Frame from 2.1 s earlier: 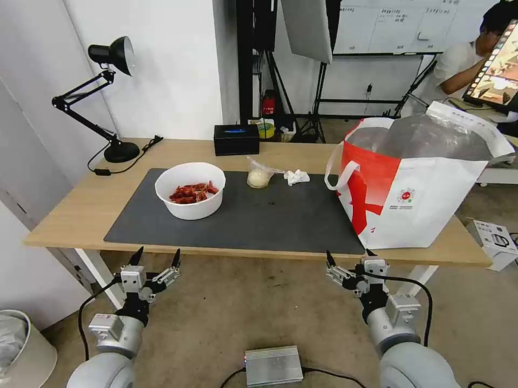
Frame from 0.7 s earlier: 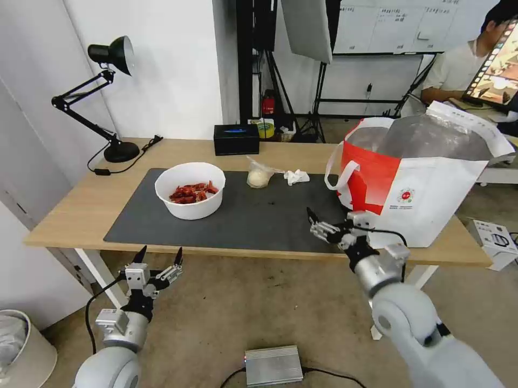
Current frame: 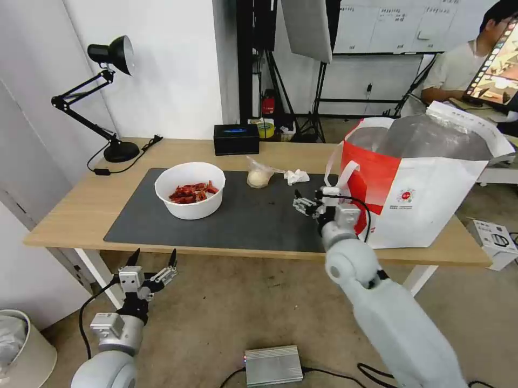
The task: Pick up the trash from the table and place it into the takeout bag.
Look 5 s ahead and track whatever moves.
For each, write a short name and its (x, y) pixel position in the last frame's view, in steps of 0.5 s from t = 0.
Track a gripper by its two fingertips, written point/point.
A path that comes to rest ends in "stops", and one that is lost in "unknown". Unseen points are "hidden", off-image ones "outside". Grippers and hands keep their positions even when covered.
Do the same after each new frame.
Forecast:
robot's left gripper: (138, 251)/(176, 250) (140, 250)/(177, 250) (141, 251)/(178, 251) (142, 253)/(178, 252) (142, 254)/(178, 254) (143, 255)/(180, 254) (145, 254)/(181, 254) (146, 255)/(183, 255) (147, 256)/(184, 256) (148, 259)/(185, 259) (150, 261)/(186, 261)
robot's right gripper: (330, 192)/(298, 191) (315, 187)/(284, 186) (308, 181)/(278, 179) (307, 178)/(277, 175) (307, 175)/(278, 172) (312, 175)/(284, 172) (310, 168)/(282, 166) (312, 164)/(285, 163) (318, 164)/(291, 164) (320, 167)/(293, 168) (315, 173)/(289, 174)

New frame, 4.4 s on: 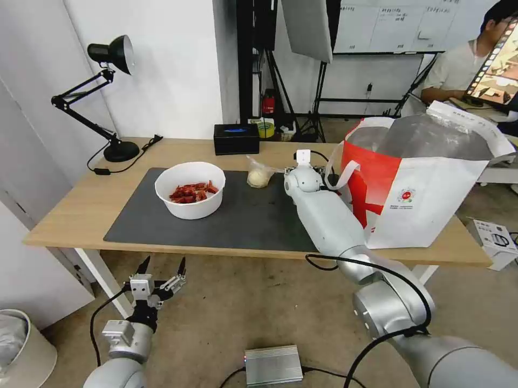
robot's left gripper: (148, 258)/(184, 258) (150, 260)/(186, 260) (152, 261)/(188, 261) (153, 261)/(189, 262) (155, 262)/(191, 262) (156, 262)/(192, 263) (158, 263)/(193, 264) stops
robot's right gripper: (319, 167)/(293, 167) (316, 173)/(290, 174) (312, 172)/(286, 174) (311, 171)/(285, 173) (307, 168)/(280, 171) (306, 172)/(280, 174) (301, 173)/(287, 174) (295, 174)/(295, 174) (298, 173)/(298, 173) (307, 157)/(307, 157) (324, 144)/(324, 144)

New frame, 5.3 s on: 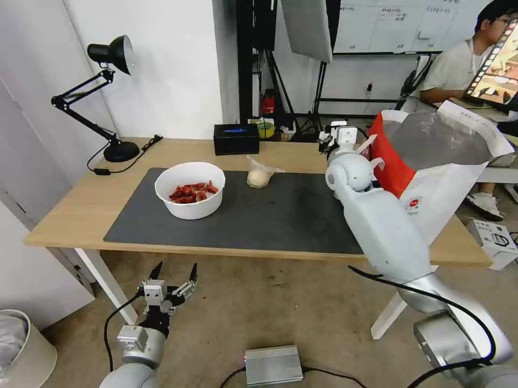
crumpled white tissue: (329, 135) (326, 127) (323, 119) (317, 110) (309, 98) (298, 114) (288, 140) (282, 152) (274, 163) (266, 168) (283, 140)
robot's right gripper: (330, 137)/(330, 137) (326, 131)/(326, 131) (322, 118)/(322, 118) (318, 107)/(317, 107) (310, 93)/(310, 93) (300, 115)/(300, 115) (285, 136)/(285, 136) (285, 150)/(284, 150) (274, 161)/(273, 161) (264, 171)/(264, 171) (279, 137)/(279, 137)

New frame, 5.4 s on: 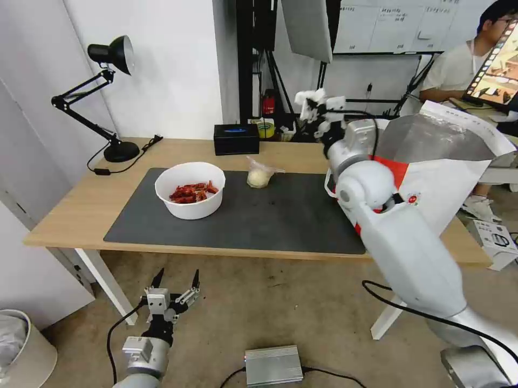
crumpled white tissue: (308, 102) (355, 91) (388, 103) hidden hidden hidden hidden hidden hidden hidden hidden
robot's left gripper: (162, 271)/(198, 271) (165, 270)/(201, 270) (164, 268)/(200, 269) (163, 271)/(200, 272) (163, 272)/(200, 273) (162, 273)/(200, 273) (162, 272)/(200, 272) (156, 270)/(194, 270) (152, 268)/(190, 267) (152, 264)/(190, 263) (152, 262)/(190, 262)
robot's right gripper: (309, 99)/(309, 99) (359, 87)/(358, 87) (392, 97)/(392, 97) (409, 121)/(408, 121) (407, 130)/(405, 130) (420, 128)/(392, 127) (378, 100)/(339, 103) (348, 183)/(310, 193) (354, 237)/(316, 242) (357, 255)/(318, 258) (356, 256)/(318, 257)

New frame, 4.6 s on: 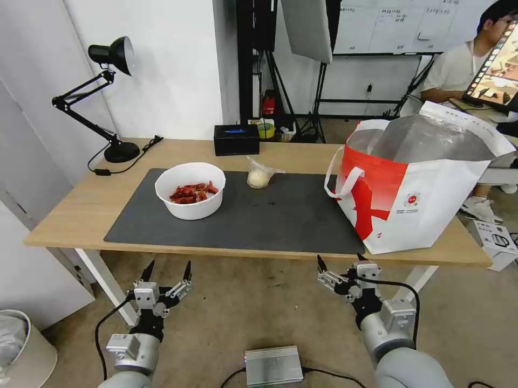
bun in clear plastic bag: (260, 175) (260, 175) (260, 175) (260, 175) (260, 175) (260, 175) (260, 174) (261, 174) (265, 171) (270, 168) (275, 164)
robot's right gripper: (358, 256)/(319, 258) (353, 253)/(315, 254) (319, 203)/(287, 209) (300, 185)/(270, 191) (289, 170)/(261, 174) (280, 171)/(252, 174) (279, 170)/(252, 172) (279, 173)/(253, 174) (272, 175)/(256, 176) (264, 175)/(261, 176) (276, 170)/(276, 170)

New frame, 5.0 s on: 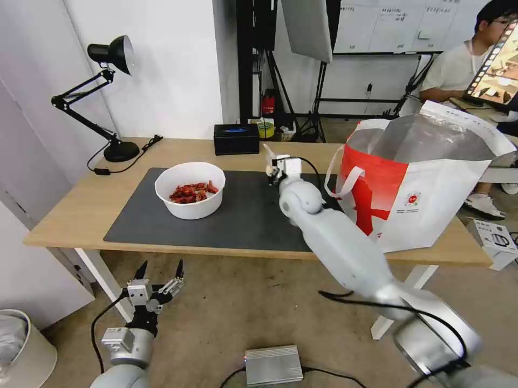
bun in clear plastic bag: (275, 164) (284, 172) (315, 147) (367, 108) hidden hidden hidden hidden hidden hidden hidden
robot's left gripper: (145, 263)/(182, 261) (148, 264)/(184, 262) (147, 266)/(184, 264) (151, 267)/(187, 265) (152, 267)/(188, 265) (156, 265)/(192, 263) (152, 264)/(189, 262) (153, 264)/(189, 262) (151, 264)/(188, 262) (147, 261)/(184, 258) (143, 260)/(181, 257)
robot's right gripper: (276, 170)/(276, 170) (283, 183)/(283, 183) (312, 159)/(312, 159) (374, 107)/(373, 107) (400, 109)/(400, 109) (409, 117)/(397, 118) (422, 115)/(385, 116) (433, 118)/(383, 120) (391, 118)/(347, 121) (350, 200)/(312, 206) (352, 239)/(313, 245)

